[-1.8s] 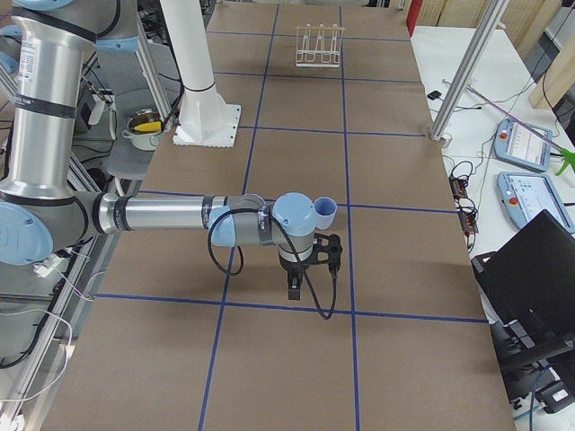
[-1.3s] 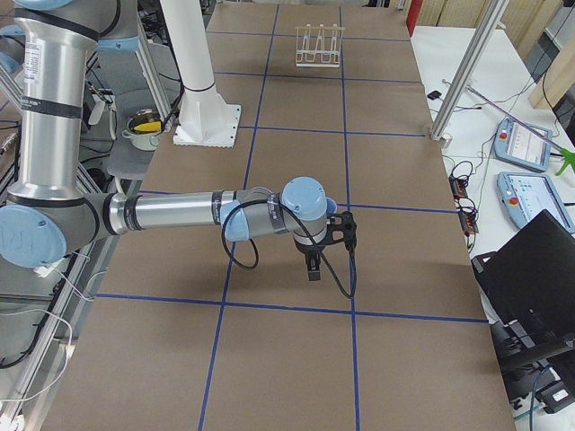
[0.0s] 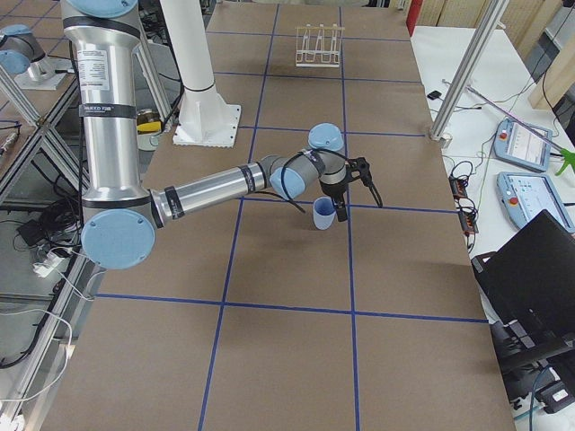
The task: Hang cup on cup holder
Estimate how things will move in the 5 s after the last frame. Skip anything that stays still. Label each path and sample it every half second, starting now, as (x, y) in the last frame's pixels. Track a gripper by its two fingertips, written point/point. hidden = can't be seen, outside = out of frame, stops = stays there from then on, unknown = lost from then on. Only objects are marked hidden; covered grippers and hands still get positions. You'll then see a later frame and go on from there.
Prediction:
light blue cup: (324, 213) (324, 213) (324, 213) (328, 200) (337, 172) (343, 144) (332, 115) (321, 87) (308, 64) (295, 44) (282, 24)
robot's left gripper: outside/(323, 1) outside/(323, 1) outside/(323, 1) outside/(323, 1) outside outside outside outside (332, 12)/outside (313, 22)/(316, 5) (299, 22)/(303, 4)
robot's right gripper: (336, 198)/(342, 220) (329, 205)/(335, 225) (326, 210)/(330, 221) (328, 212)/(328, 213) (342, 183)/(343, 184) (350, 149)/(351, 150) (342, 120)/(342, 121) (327, 97)/(327, 98) (307, 71)/(308, 73) (288, 49)/(289, 50) (283, 37)/(283, 38)

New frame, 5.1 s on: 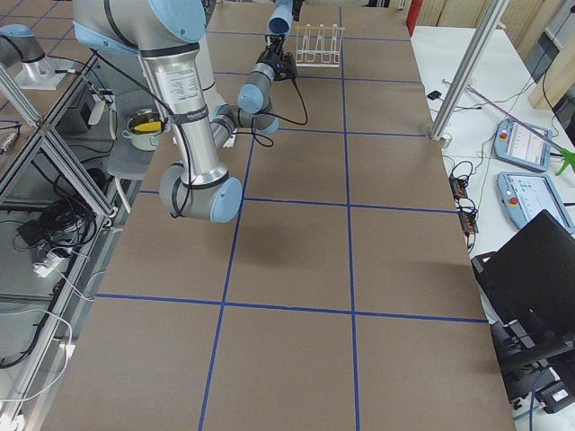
light blue cup: (280, 21) (281, 18) (282, 19) (283, 19) (282, 19) (292, 18) (305, 16) (317, 15) (327, 14) (336, 14) (338, 14)
robot's left gripper: (297, 22)/(302, 3) (288, 23)/(293, 3) (284, 24)/(290, 5) (284, 24)/(289, 8) (283, 23)/(287, 8) (286, 23)/(290, 8) (300, 22)/(302, 8) (316, 15)/(317, 5) (328, 12)/(329, 6) (335, 10)/(334, 7) (336, 10)/(335, 11)
robot's right gripper: (283, 36)/(283, 37) (283, 34)/(284, 36) (285, 34)/(286, 36) (286, 34)/(286, 36) (286, 32)/(289, 41) (291, 43)/(296, 66) (318, 82)/(321, 107) (343, 122)/(345, 147) (354, 168)/(359, 190) (352, 206)/(363, 227) (342, 224)/(354, 247)

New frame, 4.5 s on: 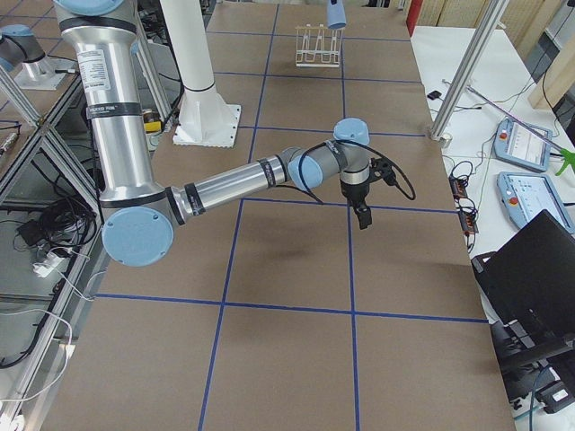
light blue cup: (336, 14) (338, 14) (338, 16) (336, 21) (334, 29) (333, 36) (333, 40) (334, 43) (334, 46) stops
robot's left gripper: (335, 10)/(334, 7) (336, 10)/(335, 11) (337, 8)/(335, 14) (336, 14)/(334, 21) (335, 20)/(333, 28) (333, 28)/(331, 36) (333, 35)/(331, 43) (335, 37)/(333, 45) (336, 37)/(334, 47) (340, 30)/(336, 41) (345, 7)/(340, 17)
robot's right gripper: (352, 207)/(363, 227) (342, 224)/(353, 247) (337, 230)/(348, 254) (335, 233)/(345, 257) (334, 234)/(344, 258) (334, 234)/(344, 259) (334, 234)/(344, 259) (334, 234)/(344, 259) (334, 234)/(344, 259) (330, 236)/(339, 261) (328, 247)/(338, 274)

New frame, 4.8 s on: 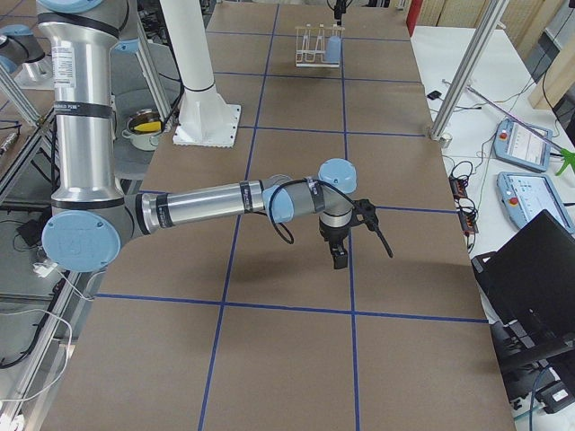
robot's left gripper: (343, 17)/(339, 28) outside/(341, 1) outside outside/(318, 1) stops
robot's right gripper: (328, 242)/(337, 267) (327, 254)/(336, 282) (326, 258)/(334, 290) stops

